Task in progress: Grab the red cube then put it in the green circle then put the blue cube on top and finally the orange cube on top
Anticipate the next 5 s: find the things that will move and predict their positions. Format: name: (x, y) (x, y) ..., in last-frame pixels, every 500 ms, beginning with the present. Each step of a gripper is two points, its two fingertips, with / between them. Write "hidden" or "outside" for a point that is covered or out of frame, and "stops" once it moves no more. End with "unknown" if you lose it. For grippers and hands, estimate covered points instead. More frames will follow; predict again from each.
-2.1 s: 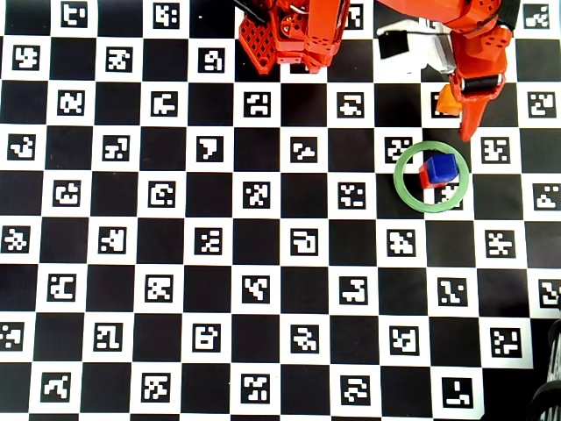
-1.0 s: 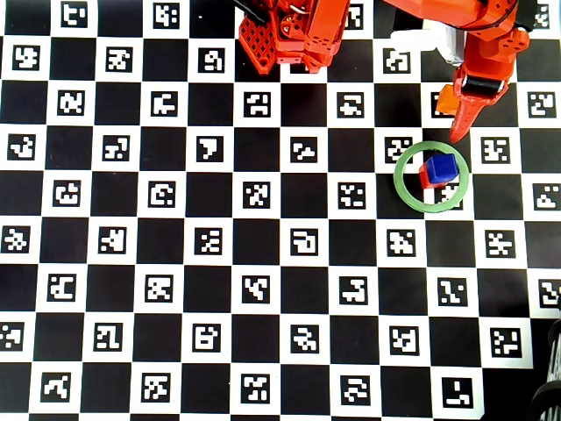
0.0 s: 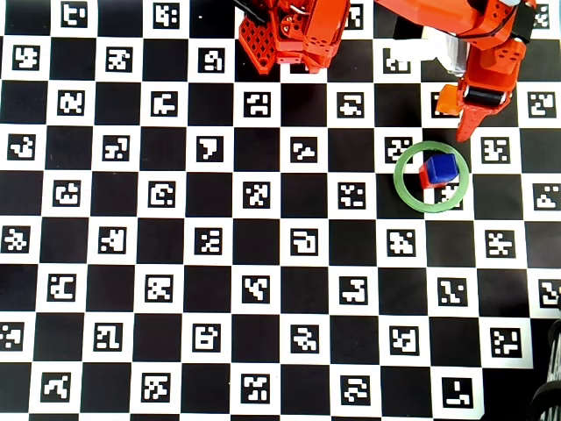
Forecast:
orange cube: (450, 101) (450, 101) (448, 103) (448, 105) (448, 107) (442, 106) (458, 102) (462, 116) (460, 135) (459, 153) (455, 161)
red robot gripper: (459, 141)/(467, 88) (455, 140)/(462, 89) (451, 140)/(458, 90) (452, 137)/(456, 92) (455, 132)/(455, 94) (450, 123)/(449, 93) (468, 118)/(465, 90) (473, 132)/(468, 104) (472, 150)/(466, 122) (471, 167)/(464, 140) (467, 175)/(461, 148)

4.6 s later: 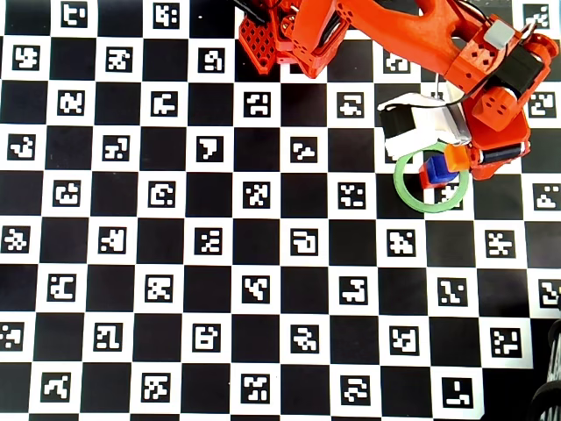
orange cube: (458, 157) (454, 162) (450, 166) (446, 168) (444, 166) (442, 164) (444, 164) stops
red robot gripper: (471, 171)/(464, 144) (466, 176)/(460, 149) (462, 180)/(456, 153) (459, 182)/(453, 155) (457, 180)/(451, 153) (455, 178)/(449, 152) (463, 210)/(451, 151) (471, 206)/(453, 143) (431, 191)/(413, 141) (325, 178)/(315, 153) (306, 151)/(296, 148)

